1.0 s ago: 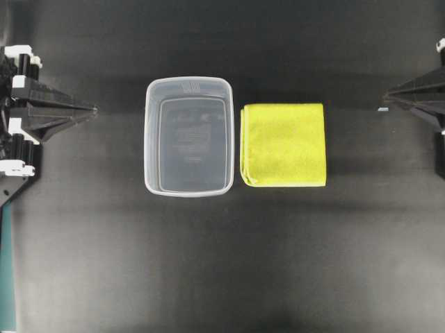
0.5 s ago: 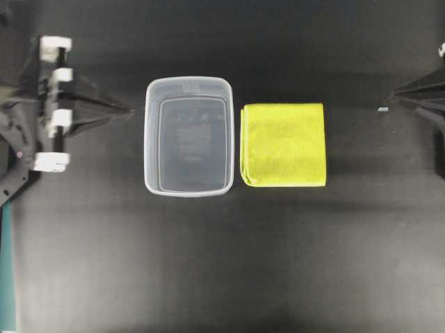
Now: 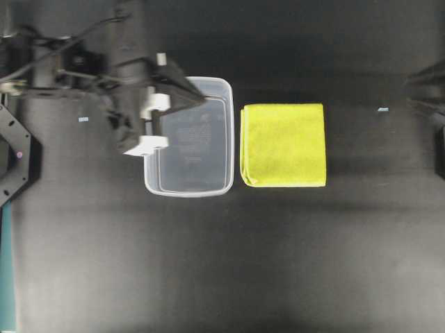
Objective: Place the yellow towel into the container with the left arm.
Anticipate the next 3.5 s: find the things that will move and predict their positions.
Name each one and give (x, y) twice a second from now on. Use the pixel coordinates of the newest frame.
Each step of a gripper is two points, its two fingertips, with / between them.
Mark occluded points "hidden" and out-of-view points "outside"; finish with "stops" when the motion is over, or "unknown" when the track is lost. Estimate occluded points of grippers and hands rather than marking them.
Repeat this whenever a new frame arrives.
yellow towel: (284, 145) (284, 145) (284, 145) (284, 145) (284, 144) (229, 128) (188, 120) (190, 123)
robot's left gripper: (207, 91)/(207, 99) (268, 70)/(270, 126) (295, 103)/(293, 148) (287, 123)/(284, 163) (290, 135)/(289, 142) (264, 105)/(264, 114) (187, 104)/(187, 113) (191, 110)/(191, 118)
robot's right gripper: (414, 104)/(409, 73) outside/(442, 45) outside outside outside stops

